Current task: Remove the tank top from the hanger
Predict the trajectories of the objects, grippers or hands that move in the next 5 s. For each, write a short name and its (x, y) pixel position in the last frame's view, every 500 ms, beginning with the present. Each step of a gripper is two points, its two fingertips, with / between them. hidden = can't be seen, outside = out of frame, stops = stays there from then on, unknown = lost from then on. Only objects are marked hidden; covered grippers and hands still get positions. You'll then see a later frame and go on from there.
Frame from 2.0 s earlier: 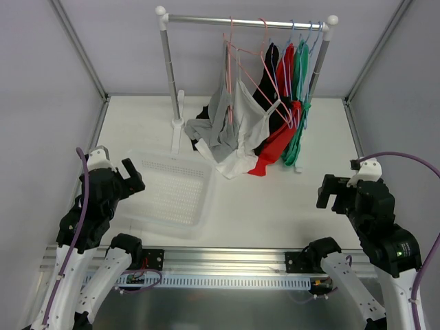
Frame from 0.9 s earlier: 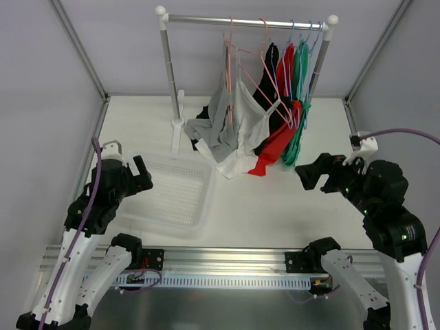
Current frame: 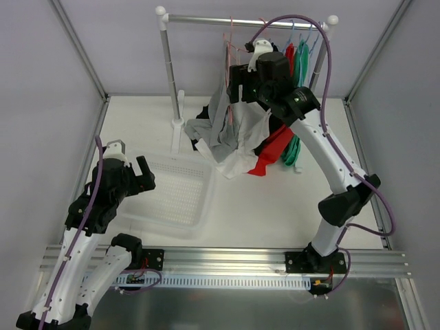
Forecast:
grey tank top: (217, 122) (217, 122) (217, 120) (218, 116) (228, 121) (247, 133) (297, 166) (268, 194) stops
pink wire hanger: (229, 69) (229, 69) (229, 67) (231, 61) (248, 72) (292, 109) (363, 128) (311, 171) (311, 176) (310, 176) (306, 179)
robot's left gripper: (127, 180)/(153, 175) (128, 180)/(154, 175) (131, 179)/(156, 175) (131, 179)/(157, 175) (130, 179)/(155, 175) (134, 177)/(160, 174) (167, 142)/(187, 147) (225, 133)/(245, 149) (265, 140)/(281, 152) (276, 143)/(279, 145) (258, 134)/(258, 134)
robot's right gripper: (228, 91)/(250, 86) (227, 83)/(237, 81) (229, 82)/(230, 82) (233, 76)/(233, 76) (250, 85)/(250, 85) (285, 126)/(285, 126) (365, 152)/(365, 151) (318, 184)/(318, 184) (317, 190)/(317, 190) (316, 190)/(316, 190) (313, 193)/(313, 193)

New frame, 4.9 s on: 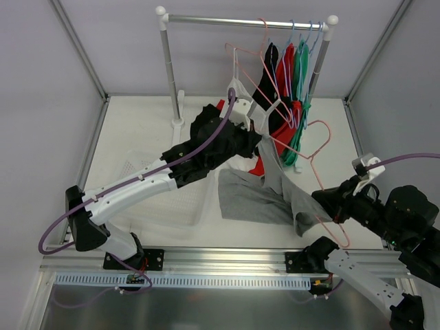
grey tank top: (267, 194) (264, 190) (267, 202) (267, 209) stops
pink wire hanger: (306, 177) (308, 186) (307, 152) (305, 116) (286, 106) (258, 93) (231, 63) (233, 60) (226, 67) stops
robot's left gripper: (260, 135)/(261, 136) (234, 123)/(235, 123) (252, 157)/(253, 158) (260, 198)/(260, 198) (227, 185)/(249, 195) (173, 167)/(199, 175) (161, 182)/(186, 191) (162, 183)/(187, 192) (163, 183)/(188, 192) (209, 186)/(230, 201) (257, 201)/(274, 218)
robot's right gripper: (314, 192)/(314, 192) (319, 204)/(319, 204) (314, 184)/(314, 184) (304, 145)/(305, 144) (297, 130)/(298, 130) (261, 108)/(261, 108) (233, 76)/(233, 76) (238, 71)/(238, 70) (227, 83)/(235, 81) (263, 104)/(291, 93) (310, 183)/(338, 170)

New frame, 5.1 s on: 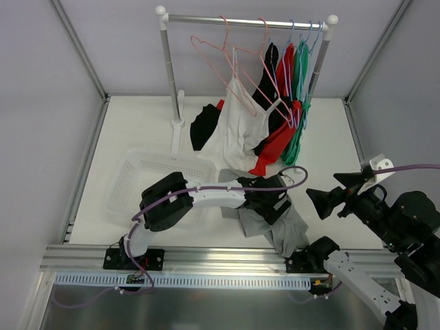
grey tank top: (263, 209) (266, 219) (245, 158) (165, 165) (171, 197) (174, 196) stops
pink wire hanger: (224, 66) (223, 66) (224, 66) (223, 67) (225, 67) (222, 67) (223, 67) (223, 67) (212, 67) (225, 61) (216, 62)
pink wire hanger: (261, 74) (261, 74) (261, 74) (261, 74) (261, 74) (261, 74) (261, 74) (256, 73) (253, 72) (260, 74) (276, 93)
robot's left gripper: (258, 203)/(275, 220) (263, 216)/(264, 217) (234, 147)/(236, 147) (163, 155)/(165, 154) (156, 182)/(176, 179) (161, 170)/(186, 174) (142, 184)/(168, 192) (150, 187)/(174, 194) stops
robot's right gripper: (308, 188)/(335, 174) (309, 200)/(334, 184) (306, 194)/(331, 178) (304, 191)/(329, 175) (284, 181)/(307, 166) (271, 126)/(298, 114) (262, 89)/(279, 81) (263, 89)/(270, 85) (263, 84)/(263, 84) (268, 79)/(268, 79) (288, 108)/(289, 108)

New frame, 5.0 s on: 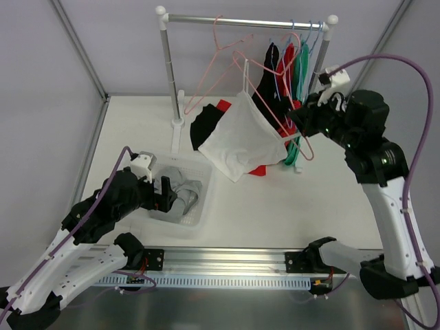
white tank top: (243, 136) (263, 173) (277, 199) (278, 200) (276, 202) (273, 201) (264, 196) (264, 214) (257, 217) stops
pink wire hanger: (277, 94) (304, 149) (315, 180) (314, 184) (310, 186) (308, 188) (300, 190) (302, 121) (317, 88) (298, 101) (277, 80)
robot's left gripper: (152, 187)/(176, 194) (191, 152)/(209, 166) (246, 142)/(263, 162) (262, 145)/(275, 159) (268, 140)/(271, 143) (255, 134)/(255, 134) (233, 126)/(233, 126) (254, 178)/(254, 178) (246, 194)/(246, 194) (220, 175)/(243, 187) (165, 170)/(192, 177)
robot's right gripper: (290, 112)/(290, 112) (323, 181)/(324, 181) (328, 205)/(329, 204) (328, 207)/(329, 207) (325, 210)/(325, 210) (320, 208)/(320, 207) (326, 223)/(326, 222) (302, 154)/(303, 153) (333, 118)/(334, 117) (297, 132)/(297, 132) (284, 92)/(285, 92)

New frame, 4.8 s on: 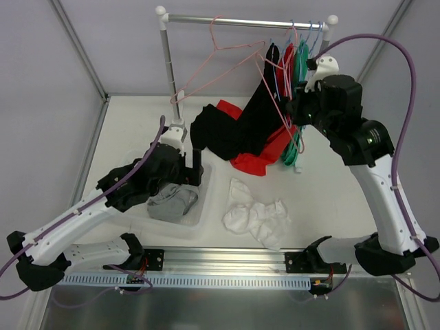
white tank top: (256, 217) (256, 217) (256, 217) (256, 217) (256, 217) (256, 217) (255, 217) (241, 200) (200, 162) (178, 192) (180, 195)
pink wire hanger: (282, 87) (269, 66) (250, 64) (240, 68) (236, 67) (236, 66) (238, 66) (238, 68) (236, 68) stops
robot's left gripper: (177, 163)/(203, 169) (153, 184)/(179, 192) (150, 185)/(176, 193) (150, 185)/(176, 193) (168, 181)/(192, 189) (242, 194)/(262, 210) (257, 222)/(263, 228) (255, 198)/(255, 198) (190, 157)/(191, 157) (177, 189)/(178, 189) (179, 194)/(196, 195)
robot's right gripper: (288, 105)/(289, 105) (273, 76)/(274, 76) (252, 79)/(252, 79) (241, 87)/(246, 86) (259, 102)/(286, 98) (319, 174)/(348, 166) (309, 190)/(336, 179) (309, 193)/(336, 180) (309, 192)/(335, 180) (305, 190)/(331, 178) (291, 189)/(316, 177)

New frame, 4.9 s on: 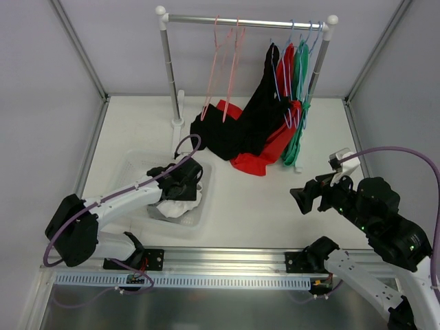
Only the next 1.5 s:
robot's left gripper: (181, 196)/(192, 196) (167, 162)/(192, 160) (106, 159)/(132, 148) (113, 181)/(139, 175)
robot's right gripper: (291, 189)/(316, 177) (291, 185)/(317, 174) (318, 167)/(349, 168) (331, 184)/(363, 187)

